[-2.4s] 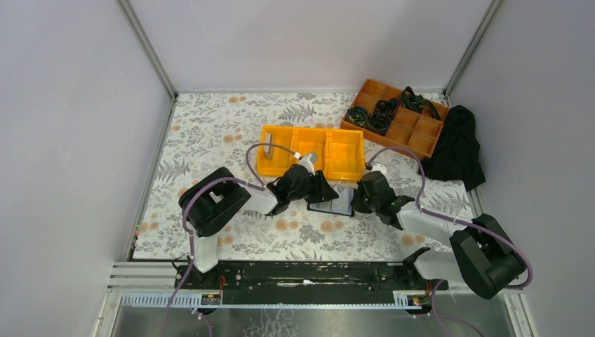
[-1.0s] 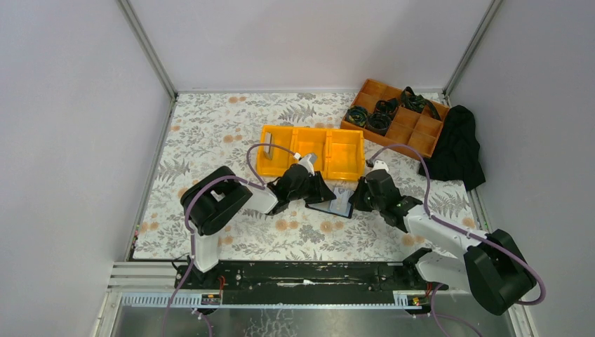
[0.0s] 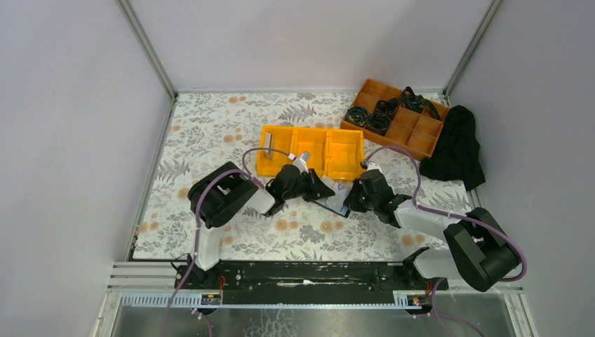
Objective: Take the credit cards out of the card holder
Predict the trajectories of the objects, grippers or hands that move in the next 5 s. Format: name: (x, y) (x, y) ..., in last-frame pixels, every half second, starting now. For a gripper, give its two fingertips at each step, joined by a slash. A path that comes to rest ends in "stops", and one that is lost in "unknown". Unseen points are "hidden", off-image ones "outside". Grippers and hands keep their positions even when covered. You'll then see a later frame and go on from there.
black card holder: (333, 197) (333, 195) (332, 203) (332, 213) (334, 215) (334, 216) (334, 217) (333, 218) (332, 218) (332, 218) (327, 213)
robot's left gripper: (334, 193)/(335, 193) (337, 191)/(340, 190) (335, 194)/(336, 194) (336, 215)/(337, 214) (331, 210)/(331, 210) (327, 207)/(328, 207) (327, 204)/(328, 203) (326, 205)/(327, 204) (315, 201)/(326, 199) (300, 188)/(318, 186) (295, 190)/(313, 188)
robot's right gripper: (344, 202)/(344, 202) (344, 202)/(344, 202) (344, 202)/(344, 202) (345, 200)/(345, 200) (348, 202)/(348, 202) (356, 204)/(356, 204) (356, 206)/(356, 206) (359, 213)/(359, 213) (343, 225)/(343, 225) (336, 238)/(336, 238) (325, 229)/(325, 229)

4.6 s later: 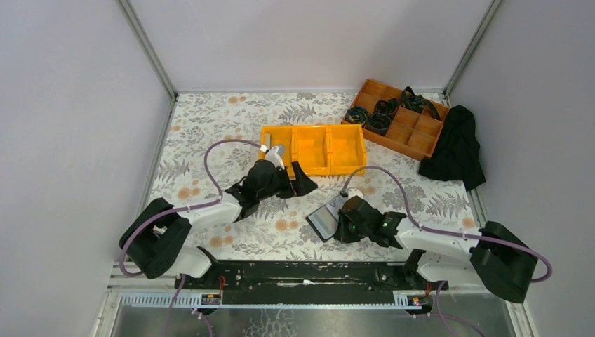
robot's left gripper: (300, 188)/(318, 186) (295, 190)/(313, 188) (313, 197)/(325, 194) (325, 209)/(335, 204) (327, 208)/(336, 203) (330, 207)/(339, 202) (332, 206)/(339, 201) (327, 205)/(337, 202) (326, 205)/(337, 203) (329, 204)/(340, 201) (331, 206)/(340, 202)
robot's right gripper: (335, 237)/(335, 237) (326, 228)/(326, 228) (354, 194)/(357, 194) (354, 205)/(365, 204) (354, 207)/(360, 207) (353, 207)/(356, 207) (352, 207)/(355, 207) (350, 208)/(353, 207) stops

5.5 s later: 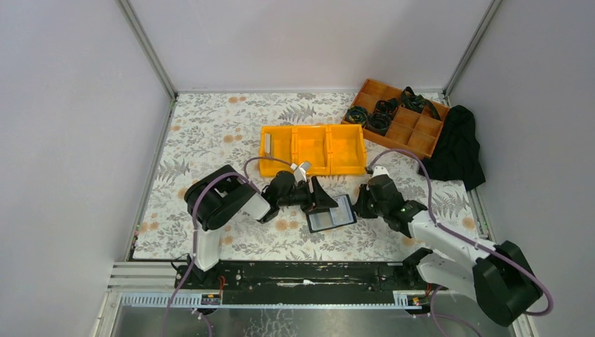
robot's right gripper: (353, 207)/(356, 207) (352, 211)/(354, 210) (346, 213)/(348, 213) (344, 213)/(346, 213) (344, 213)/(346, 213) (344, 213)/(346, 213) (345, 214)/(347, 214) (348, 210)/(350, 210) (347, 216)/(348, 216) (345, 214)/(345, 214) (346, 210)/(346, 210)

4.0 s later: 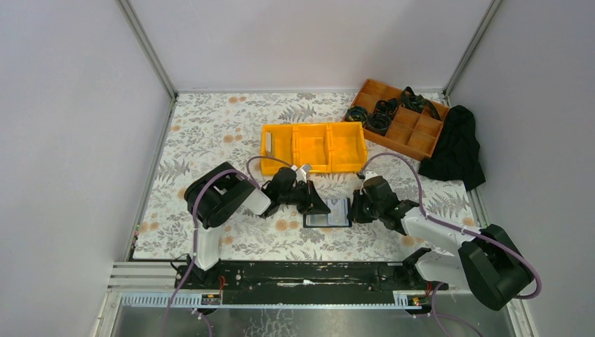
black card holder: (327, 212) (328, 213) (328, 213) (328, 213) (327, 211) (327, 207) (330, 206) (332, 209) (333, 219) (334, 226) (334, 220)
robot's left gripper: (329, 212)/(331, 211) (329, 211)/(332, 210) (330, 211)/(332, 210) (330, 211)/(333, 210) (329, 210)/(332, 209) (330, 205)/(332, 203) (334, 199)/(335, 198) (334, 206)/(334, 206) (333, 220)/(333, 220) (334, 225)/(334, 225) (336, 217)/(336, 217)

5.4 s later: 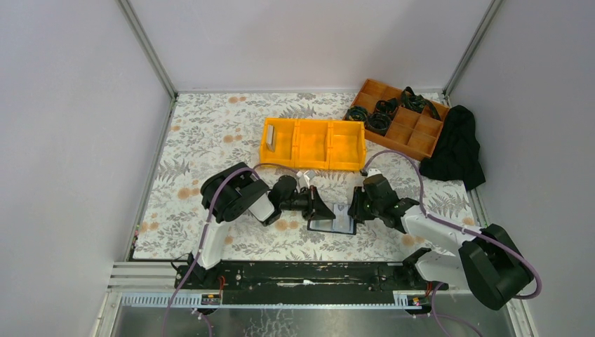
black card holder: (332, 218) (332, 217) (335, 220) (337, 221) (333, 216) (334, 212) (334, 212) (338, 217) (342, 227) (339, 226) (337, 221)
robot's left gripper: (335, 216)/(336, 215) (335, 214)/(338, 211) (337, 217)/(340, 213) (335, 214)/(338, 211) (336, 206)/(339, 203) (338, 204)/(342, 200) (340, 204)/(345, 202) (349, 208)/(351, 204) (345, 233)/(349, 231) (336, 219)/(339, 216) (336, 212)/(337, 211)

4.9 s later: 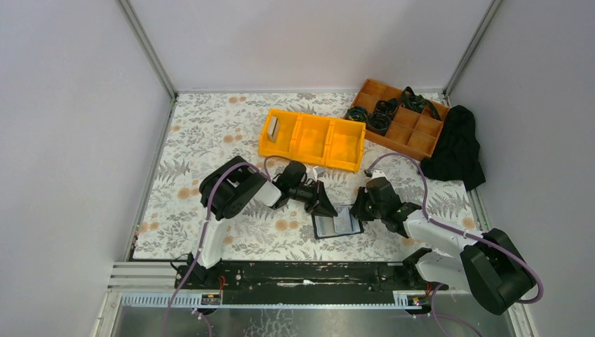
black card holder: (337, 222) (334, 216) (331, 214) (330, 214) (330, 215) (330, 213) (331, 210) (332, 207) stops
robot's left gripper: (336, 213)/(337, 212) (335, 208)/(338, 205) (326, 207)/(332, 204) (322, 206)/(329, 203) (329, 218)/(335, 215) (331, 218)/(333, 216) (332, 215)/(332, 215) (332, 209)/(332, 209) (329, 209)/(331, 207) (324, 208)/(327, 206) (323, 208)/(324, 207)

